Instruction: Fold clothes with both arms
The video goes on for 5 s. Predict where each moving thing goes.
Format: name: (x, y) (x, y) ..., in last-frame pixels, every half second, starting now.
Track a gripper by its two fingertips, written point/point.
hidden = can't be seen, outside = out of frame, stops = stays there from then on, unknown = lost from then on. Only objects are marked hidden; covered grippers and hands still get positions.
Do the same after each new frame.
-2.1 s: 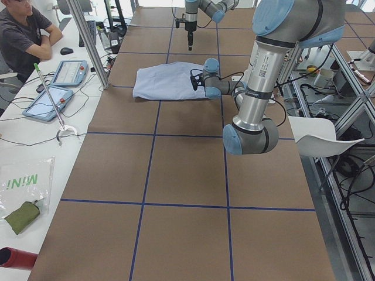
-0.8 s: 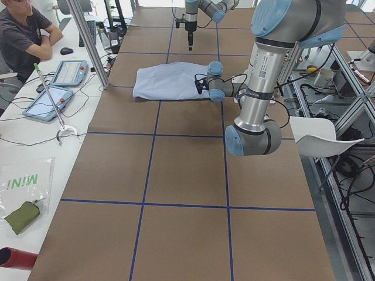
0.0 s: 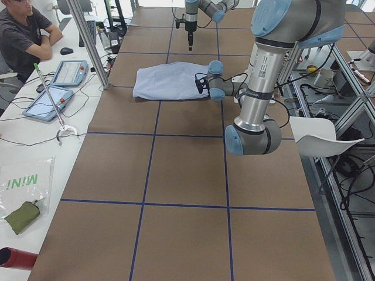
robot's right gripper: (190, 51)/(190, 46) (192, 52)/(192, 47) (197, 59)/(199, 53) (204, 67)/(208, 61) (209, 71)/(214, 65) (209, 72)/(215, 66) (208, 72)/(214, 66) (208, 74)/(213, 68) (208, 74)/(213, 68) (209, 73)/(211, 71) (210, 72)/(210, 72)

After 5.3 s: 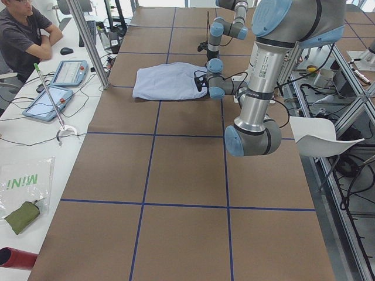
light blue shirt: (173, 82) (177, 82) (181, 81) (185, 81) (187, 82) (188, 84) (187, 85) (186, 86) (184, 88) (181, 88) (180, 87)
robot's left gripper: (209, 92)/(209, 92) (209, 88)/(208, 88) (213, 79)/(213, 79) (223, 69)/(223, 69) (227, 68)/(227, 68) (219, 72)/(219, 72) (203, 78)/(203, 78) (190, 87)/(190, 87) (185, 89)/(185, 89) (178, 90)/(178, 89) (176, 94)/(176, 93)
robot's right gripper: (209, 72)/(209, 72) (211, 69)/(211, 69) (215, 64)/(216, 64) (222, 57)/(222, 57) (221, 53)/(221, 53) (210, 55)/(210, 55) (199, 58)/(200, 58) (192, 62)/(192, 61) (186, 64)/(186, 64) (179, 65)/(179, 65) (173, 69)/(173, 69)

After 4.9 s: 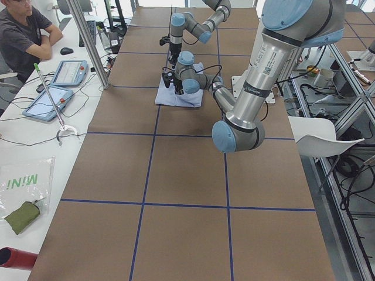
robot's left gripper: (176, 93)/(176, 93) (176, 93)/(176, 93) (174, 95)/(172, 90) (164, 99)/(160, 86) (154, 102)/(151, 90) stops
robot's right gripper: (174, 68)/(174, 68) (171, 70)/(172, 70) (167, 69)/(170, 67) (163, 64)/(169, 59) (169, 72)/(171, 66) (172, 77)/(168, 71) (171, 82)/(164, 76) (176, 86)/(169, 81) (177, 87)/(172, 83) (175, 87)/(175, 86) (170, 84)/(170, 84)

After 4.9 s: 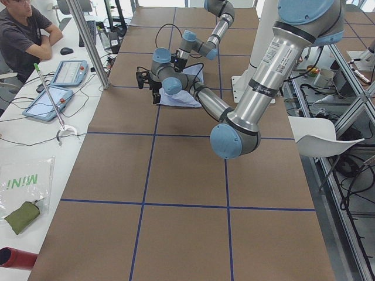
light blue shirt: (180, 87) (177, 88) (174, 88) stops
robot's left gripper: (155, 103)/(152, 91) (155, 103)/(152, 90) (155, 102)/(152, 89) (153, 102)/(151, 89) (139, 111)/(141, 97) (132, 138)/(140, 124) (144, 172)/(153, 155) (140, 194)/(148, 174) (145, 213)/(151, 191) (146, 209)/(150, 188) (154, 206)/(158, 185)
robot's right gripper: (173, 85)/(172, 85) (162, 85)/(162, 85) (159, 85)/(158, 84) (155, 75)/(152, 69) (163, 37)/(161, 31) (173, 12)/(170, 6) (185, 4)/outside (188, 5)/outside stops

